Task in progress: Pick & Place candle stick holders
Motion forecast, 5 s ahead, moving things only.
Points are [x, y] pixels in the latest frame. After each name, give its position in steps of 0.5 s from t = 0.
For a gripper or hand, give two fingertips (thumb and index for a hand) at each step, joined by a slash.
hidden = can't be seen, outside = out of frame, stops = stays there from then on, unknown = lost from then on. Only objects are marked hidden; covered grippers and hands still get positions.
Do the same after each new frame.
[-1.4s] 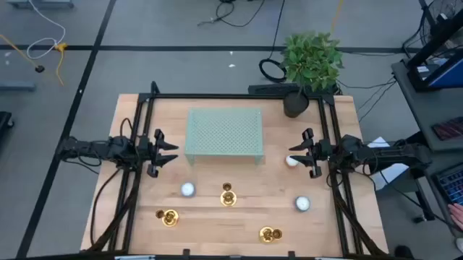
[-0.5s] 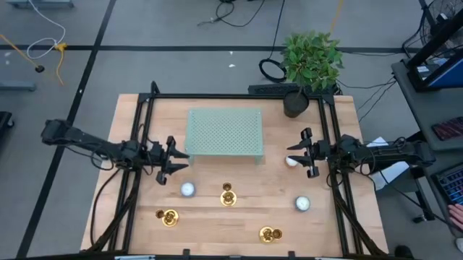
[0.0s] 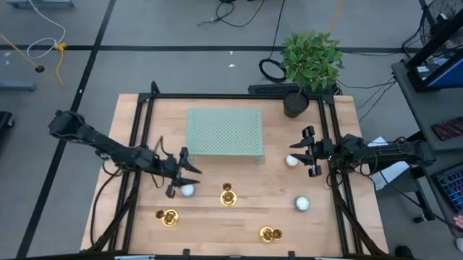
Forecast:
tall gold candlestick holder: [228, 195] [228, 195] [228, 195] [229, 194] [226, 189] [213, 161] [198, 121] [194, 108] stops
robot's left gripper: [202, 175]/[200, 184] [223, 188]/[221, 196] [231, 188]/[230, 197] [231, 190]/[231, 191] [229, 187]/[229, 188] [212, 154]/[212, 154] [196, 109]/[196, 110] [193, 98]/[194, 98] [194, 99]/[195, 100] [191, 96]/[196, 101] [188, 106]/[193, 112]

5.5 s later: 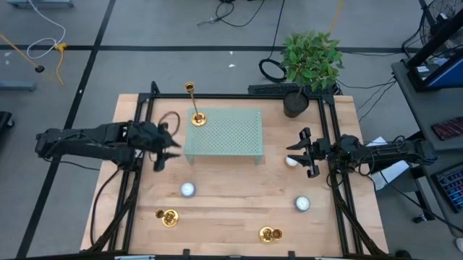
short gold candlestick holder: [168, 217] [168, 217] [168, 217] [168, 217] [169, 217] [179, 212] [202, 190] [216, 163] [221, 137] [224, 118] [223, 117]
robot's left gripper: [181, 148]/[180, 156] [175, 183]/[169, 191] [169, 206]/[162, 213] [169, 212]/[162, 218] [174, 216]/[168, 222] [180, 216]/[180, 216] [206, 196]/[206, 197] [229, 151]/[229, 151] [231, 122]/[231, 122] [227, 113]/[227, 113] [225, 111]/[226, 111]

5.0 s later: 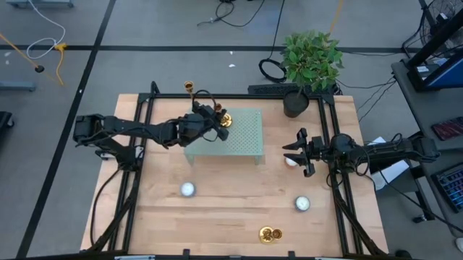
robot's left gripper: [225, 111]/[226, 111] [225, 110]/[226, 111] [224, 108]/[224, 109] [223, 108]/[226, 110] [220, 110]/[224, 114] [218, 116]/[223, 120] [217, 126]/[221, 131] [213, 148]/[215, 155] [208, 149]/[210, 157] stops
robot's right gripper: [284, 155]/[283, 149] [284, 155]/[283, 149] [284, 155]/[283, 149] [284, 155]/[283, 149] [286, 163]/[284, 157] [286, 164]/[284, 157] [291, 181]/[287, 175] [288, 204]/[284, 198] [276, 224]/[271, 219] [273, 237]/[267, 231] [269, 238]/[267, 237]

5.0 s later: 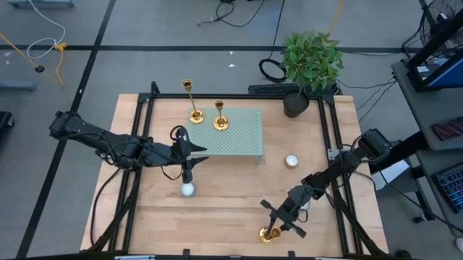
medium gold candlestick holder: [270, 234] [263, 225] [255, 170] [248, 125] [248, 117] [248, 109] stops
robot's left gripper: [207, 150]/[209, 157] [207, 150]/[209, 157] [207, 150]/[209, 157] [208, 150]/[209, 157] [208, 150]/[209, 157] [208, 150]/[209, 157] [206, 150]/[207, 158] [202, 156]/[203, 167] [192, 183]/[193, 194] [189, 189]/[190, 200] [188, 191]/[190, 199]
robot's right gripper: [269, 238]/[267, 237] [261, 224]/[260, 223] [254, 169]/[253, 169] [248, 110]/[249, 110] [246, 102]/[246, 101] [246, 101]/[247, 99] [244, 104]/[248, 98] [245, 111]/[251, 103] [249, 113]/[254, 106] [246, 123]/[251, 115] [245, 131]/[249, 123]

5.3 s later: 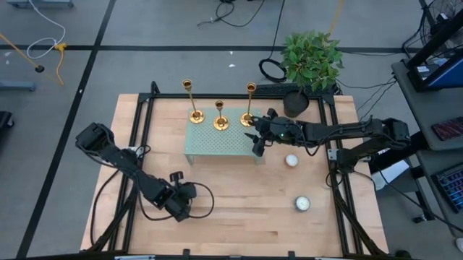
human hand: outside outside outside outside outside outside outside outside [460, 212]/[454, 214] [447, 209]/[442, 211] [445, 208]/[440, 210]
robot's left gripper: [189, 193]/[190, 196] [190, 194]/[190, 194] [204, 177]/[204, 177] [202, 146]/[202, 146] [198, 142]/[199, 142] [198, 141]/[199, 142] [197, 140]/[200, 143] [207, 141]/[208, 146] [211, 150]/[212, 155] [216, 153]/[216, 158] [216, 153]/[216, 158]
robot's right gripper: [245, 131]/[249, 123] [245, 132]/[249, 123] [244, 137]/[248, 128] [244, 142]/[247, 132] [244, 142]/[247, 132] [244, 142]/[247, 132] [249, 154]/[251, 144] [268, 180]/[267, 170] [284, 163]/[288, 156] [288, 165]/[291, 160] [290, 163]/[293, 158]

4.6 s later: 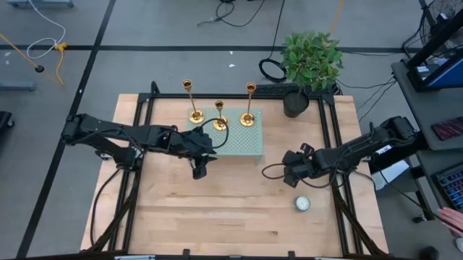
white candle in orange cup: hidden hidden hidden [268, 170] [245, 159] [232, 146] [228, 142] stops
robot's right gripper: [288, 164]/[291, 159] [290, 163]/[293, 159] [289, 165]/[289, 165] [265, 176]/[265, 176] [245, 168]/[245, 168] [231, 150]/[231, 150] [226, 146]/[226, 146] [225, 142]/[225, 142] [227, 143]/[227, 142] [226, 143]/[227, 141] [226, 143]/[227, 138]

